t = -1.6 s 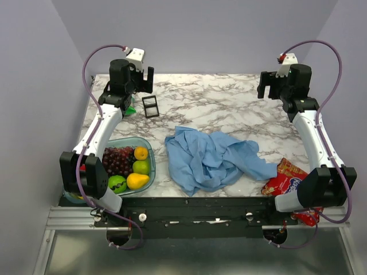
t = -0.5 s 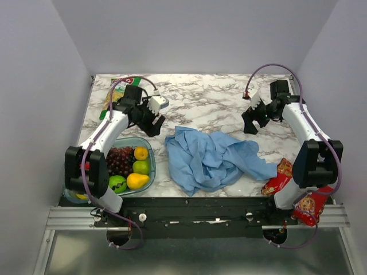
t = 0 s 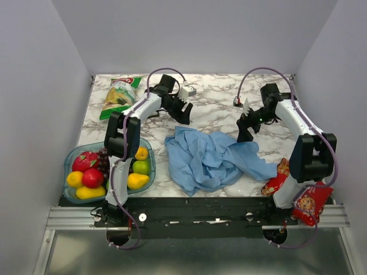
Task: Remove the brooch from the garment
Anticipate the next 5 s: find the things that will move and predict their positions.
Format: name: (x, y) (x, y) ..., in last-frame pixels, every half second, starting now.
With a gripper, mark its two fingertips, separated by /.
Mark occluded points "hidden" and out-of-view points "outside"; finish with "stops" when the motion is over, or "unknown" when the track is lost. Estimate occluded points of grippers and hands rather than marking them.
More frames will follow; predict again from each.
light blue shirt: (213, 160) (220, 149) (228, 134) (228, 131) (228, 128) (228, 128) (227, 129) (226, 129) (224, 122) (218, 106) (211, 90)
robot's left gripper: (182, 116)/(189, 123) (185, 127)/(189, 130) (185, 118)/(185, 118) (169, 110)/(175, 116) (196, 99)/(203, 103) (210, 110)/(214, 111) (213, 111)/(216, 112) (210, 120)/(210, 120) (186, 91)/(186, 91) (164, 72)/(164, 72) (155, 56)/(155, 56)
robot's right gripper: (237, 141)/(242, 129) (236, 136)/(237, 134) (238, 99)/(238, 99) (240, 111)/(240, 111) (241, 148)/(244, 138) (240, 146)/(245, 136) (239, 142)/(245, 132) (237, 139)/(243, 129) (241, 100)/(241, 100) (254, 70)/(254, 70) (266, 54)/(266, 54)

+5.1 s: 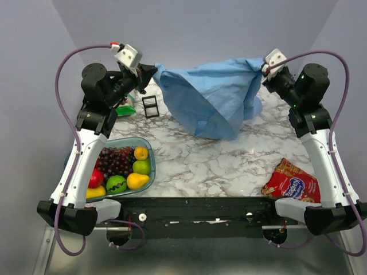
light blue shirt: (210, 95) (202, 116) (196, 131) (197, 130) (201, 95) (209, 70) (227, 53) (233, 65) (225, 110) (213, 152) (208, 149)
robot's left gripper: (156, 66)/(156, 66) (143, 104)/(143, 104) (142, 118)/(142, 118) (143, 119)/(143, 119) (140, 73)/(140, 73) (136, 23)/(136, 23) outside outside (134, 34)/(134, 34) (162, 99)/(162, 99) (167, 93)/(167, 93)
robot's right gripper: (261, 66)/(261, 66) (244, 100)/(251, 91) (237, 123)/(240, 110) (219, 113)/(219, 113) (273, 43)/(273, 43) (300, 33)/(300, 33) outside outside (344, 49)/(344, 49) (275, 110)/(275, 110) (254, 116)/(262, 106)

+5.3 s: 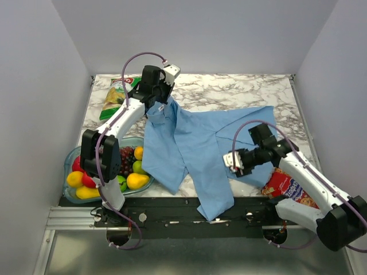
light blue shirt: (208, 149) (208, 149) (208, 148) (208, 144) (207, 137) (207, 137) (207, 137) (209, 136) (214, 132) stops
small round brooch: hidden hidden hidden hidden hidden (205, 119) (205, 119) (204, 116) (204, 100) (200, 103) (199, 104)
robot's left gripper: (170, 95)/(170, 95) (172, 96)/(172, 96) (173, 97)/(173, 97) (173, 103)/(173, 103) (178, 96)/(178, 96) (175, 107)/(175, 107) (175, 107)/(175, 107) (169, 100)/(169, 100) (155, 94)/(159, 95) (163, 104)/(167, 108) (166, 142)/(166, 142)
robot's right gripper: (232, 172)/(228, 160) (235, 207)/(222, 196) (220, 201)/(215, 195) (217, 152)/(217, 152) (219, 46)/(219, 46) (230, 59)/(246, 48) (246, 122)/(250, 114) (259, 144)/(262, 137) (272, 140)/(276, 134) (272, 131)/(276, 124) (267, 142)/(270, 134)

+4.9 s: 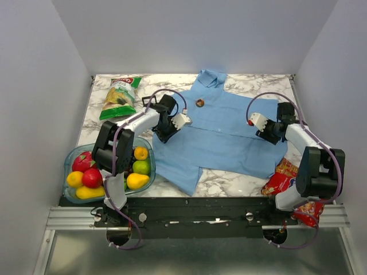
light blue shirt: (214, 132) (215, 134) (214, 137) (213, 140) (212, 141) stops
small round brooch: (200, 103) (199, 106) (195, 109) (192, 113) (190, 115) (190, 115) (190, 115) (190, 119) (188, 129) hidden hidden
robot's left gripper: (166, 142)/(166, 142) (172, 154)/(172, 154) (170, 171)/(170, 171) (178, 129)/(180, 132) (179, 110)/(184, 115) (186, 110)/(190, 113) (189, 113)/(190, 114) (192, 114)/(192, 114) (188, 126)/(188, 126) (194, 125)/(194, 125) (194, 122)/(194, 122)
robot's right gripper: (268, 139)/(271, 132) (267, 145)/(270, 138) (268, 142)/(270, 134) (261, 124)/(263, 115) (240, 110)/(247, 101) (237, 113)/(244, 106) (237, 115)/(244, 108) (235, 117)/(241, 110) (211, 133)/(211, 121) (196, 134)/(195, 122) (194, 128)/(194, 123)

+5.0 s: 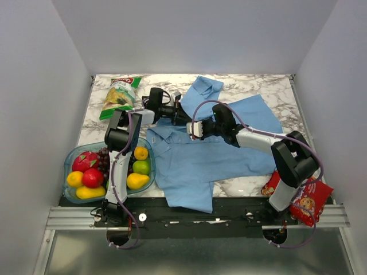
small round brooch: hidden hidden (195, 120) (195, 121) (195, 119) (195, 115) (196, 110) (196, 110) (196, 111) stops
robot's left gripper: (194, 122)/(194, 122) (194, 120)/(195, 117) (185, 105)/(188, 104) (177, 117)/(181, 117) (180, 113)/(184, 114) (184, 112)/(187, 113) (190, 117)/(191, 118) (192, 114)/(192, 114) (191, 112)/(191, 112) (191, 129)/(191, 129) (186, 121)/(186, 121)
robot's right gripper: (194, 127)/(194, 123) (196, 120)/(196, 120) (196, 117)/(196, 117) (195, 120)/(195, 120) (195, 114)/(195, 114) (196, 111)/(196, 111) (196, 106)/(196, 106) (198, 105)/(198, 105) (200, 111)/(200, 111) (204, 113)/(208, 112) (193, 102)/(198, 99)

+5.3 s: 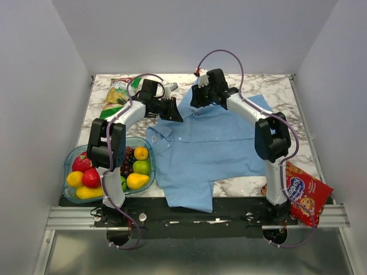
small round brooch: (195, 113) (195, 113) (196, 113) (196, 114) (196, 116) (193, 112) (190, 104) (188, 105) (184, 110) (181, 110) (179, 111)
robot's left gripper: (182, 120)/(183, 120) (181, 118)/(182, 118) (181, 118)/(182, 118) (180, 118)/(182, 118) (180, 117)/(181, 117) (177, 96)/(180, 96) (183, 114)/(186, 114) (188, 118)/(191, 118) (175, 112)/(178, 113) (175, 106)/(178, 107) (180, 107)/(180, 107)
robot's right gripper: (190, 105)/(195, 103) (190, 107)/(194, 105) (192, 109)/(195, 108) (194, 109)/(196, 108) (195, 114)/(195, 114) (191, 109)/(191, 109) (189, 100)/(189, 100) (188, 102)/(188, 102) (186, 107)/(186, 107) (181, 107)/(181, 107) (181, 109)/(181, 109)

